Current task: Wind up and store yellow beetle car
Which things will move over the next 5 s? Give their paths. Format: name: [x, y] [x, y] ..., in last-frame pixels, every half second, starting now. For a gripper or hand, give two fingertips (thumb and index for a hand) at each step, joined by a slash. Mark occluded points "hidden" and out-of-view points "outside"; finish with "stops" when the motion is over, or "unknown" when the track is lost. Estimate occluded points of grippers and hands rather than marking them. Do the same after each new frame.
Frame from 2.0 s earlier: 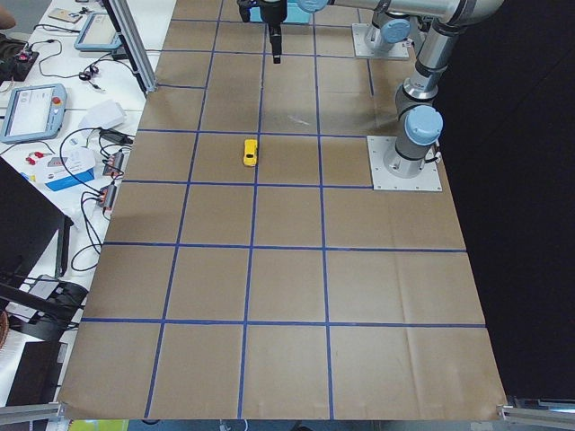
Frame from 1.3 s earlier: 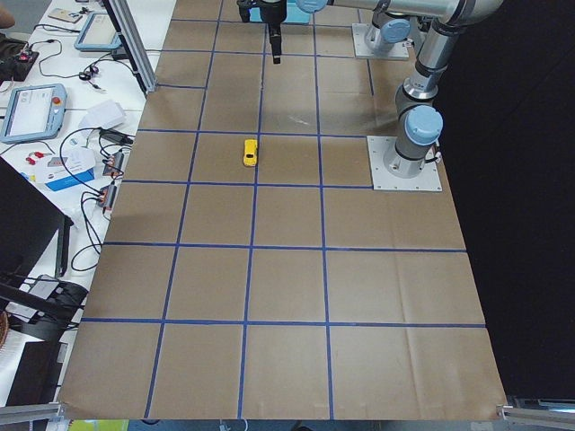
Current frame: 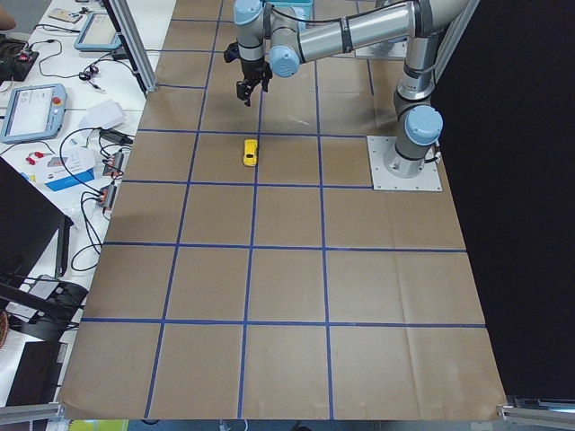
yellow beetle toy car: [250, 152] [250, 152] [250, 152] [250, 152] [249, 152] [248, 153] [246, 151] [247, 144] [249, 138] stops
human hand: outside outside outside [24, 48]/[28, 48] [24, 48]/[28, 48] [24, 48]/[28, 48] [19, 52]/[25, 50] [17, 53]/[18, 53] [15, 53]/[11, 57] [13, 54]/[5, 60] [14, 53]/[5, 59]
robot's left gripper: [249, 105]/[265, 92] [244, 122]/[266, 114] [240, 128]/[264, 126] [235, 139]/[258, 141] [238, 147]/[260, 147] [240, 152]/[258, 152] [241, 148]/[253, 148] [244, 131]/[255, 131] [246, 127]/[257, 128] [247, 131]/[257, 132] [247, 134]/[258, 135]

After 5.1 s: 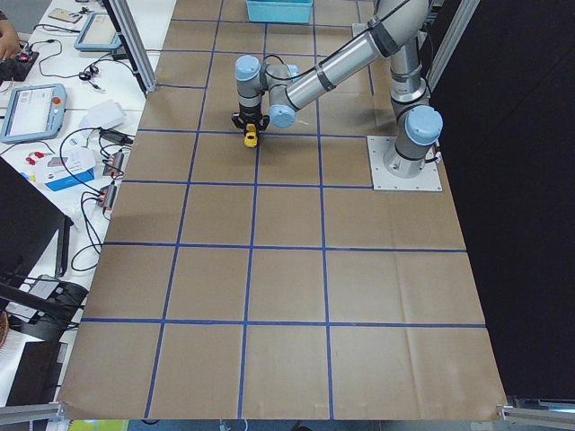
yellow beetle toy car: [251, 135] [250, 136] [250, 141] [250, 145] [250, 149] [251, 153] [251, 156] [252, 159] [252, 160] [252, 161] hidden
human hand: [14, 53]/[5, 59] [14, 54]/[5, 59] [13, 55]/[4, 60] [13, 55]/[4, 60] [13, 55]/[4, 60] [13, 55]/[4, 60] [12, 55]/[3, 60] [11, 54]/[6, 59] [13, 54]/[15, 55] [16, 52]/[22, 52] [19, 50]/[25, 51]
robot's left gripper: [247, 134]/[258, 135] [247, 137]/[258, 138] [247, 140]/[258, 141] [246, 146]/[257, 146] [247, 148]/[258, 148] [247, 155]/[259, 155] [247, 158]/[259, 158] [247, 158]/[259, 158] [247, 162]/[258, 162] [243, 163]/[262, 162] [239, 160]/[262, 160]

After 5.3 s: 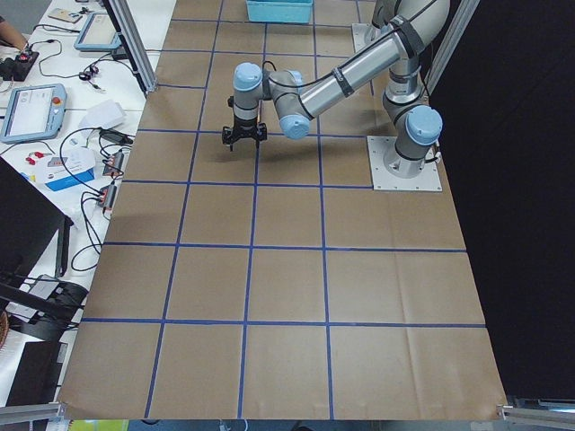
robot's left gripper: [234, 151]/[257, 149] [229, 124]/[253, 120] [237, 91]/[260, 85] [259, 74]/[277, 63] [270, 69]/[281, 55] [269, 68]/[274, 51] [269, 63]/[270, 46] [277, 61]/[276, 43] [276, 62]/[274, 43] stops
robot's right gripper: outside outside outside outside [275, 9]/outside [278, 10]/[267, 0] [273, 5]/outside [274, 10]/[257, 6] [270, 17]/[253, 16] [266, 20]/[249, 20] [264, 24]/[247, 23]

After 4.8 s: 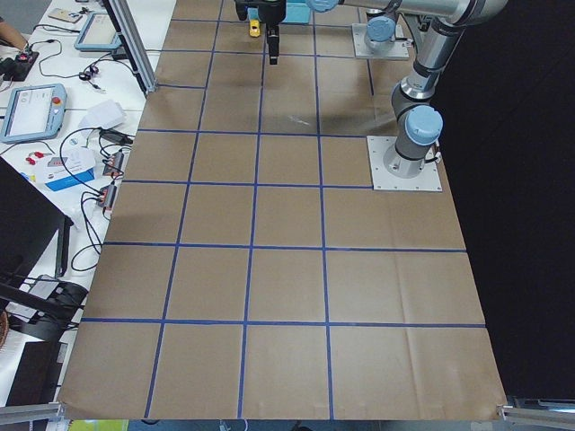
yellow beetle toy car: [254, 28] [255, 28] [255, 28] [254, 20] [252, 9] hidden hidden hidden hidden hidden hidden
robot's right gripper: [264, 22]/[247, 21] [265, 27]/[248, 27] [264, 30]/[252, 29] [258, 29]/[249, 27] [256, 11]/[248, 6] outside outside outside [281, 2]/outside [280, 4]/outside [275, 1]/outside

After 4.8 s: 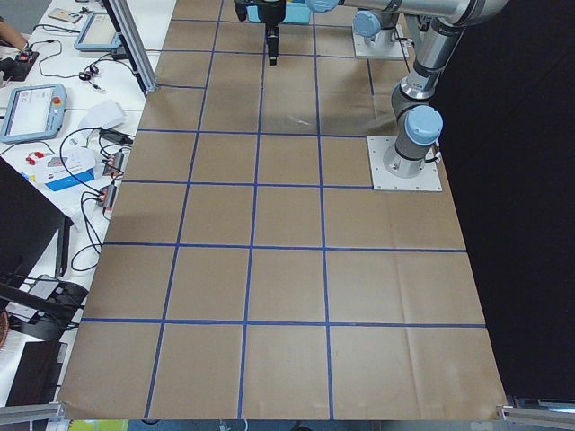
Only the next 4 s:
robot's right gripper: [278, 2]/outside outside outside outside outside outside outside outside outside

